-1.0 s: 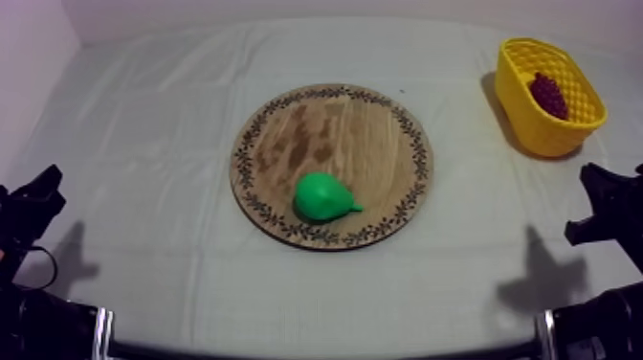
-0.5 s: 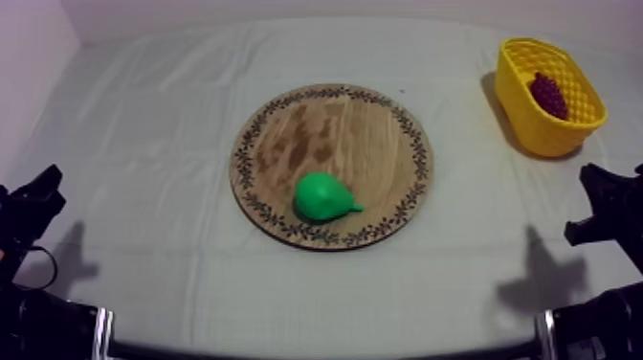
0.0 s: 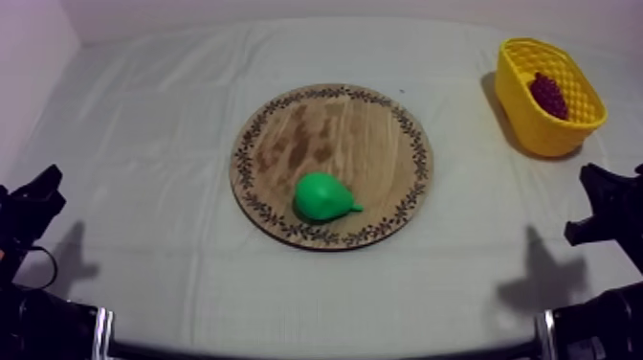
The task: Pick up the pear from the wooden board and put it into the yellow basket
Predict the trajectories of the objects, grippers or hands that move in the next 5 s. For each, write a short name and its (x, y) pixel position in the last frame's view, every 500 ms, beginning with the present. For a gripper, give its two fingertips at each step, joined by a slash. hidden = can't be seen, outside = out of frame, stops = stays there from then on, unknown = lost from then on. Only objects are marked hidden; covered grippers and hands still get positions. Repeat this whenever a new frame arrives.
robot's right gripper: (589, 174)/(589, 174) (589, 174)/(589, 174) (589, 174)/(589, 174) (589, 174)/(589, 174) (595, 159)/(596, 159) (608, 80)/(609, 79) outside (376, 12)/(377, 10) (347, 132)/(347, 131) (328, 168)/(338, 120) (333, 196)/(344, 119)

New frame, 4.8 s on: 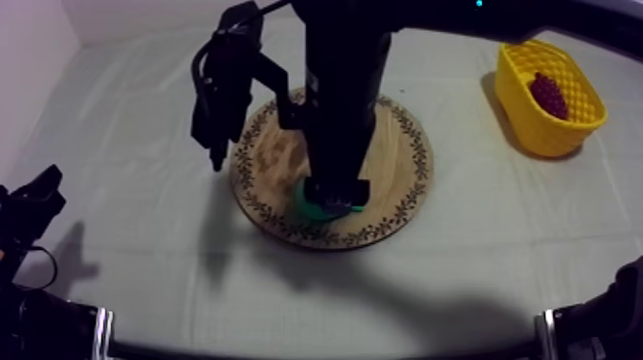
green pear: (325, 197) (325, 197) (325, 196) (328, 180) (360, 98) (469, 0) (554, 12) (566, 73) (550, 119) stops
robot's right gripper: (331, 194)/(342, 115) (328, 207)/(338, 135) (319, 210)/(332, 148) (325, 206)/(332, 166) (342, 105)/(356, 65) outside outside (542, 74)/(577, 68) (546, 60)/(587, 56) (589, 48)/(629, 46) (590, 128)/(622, 118)

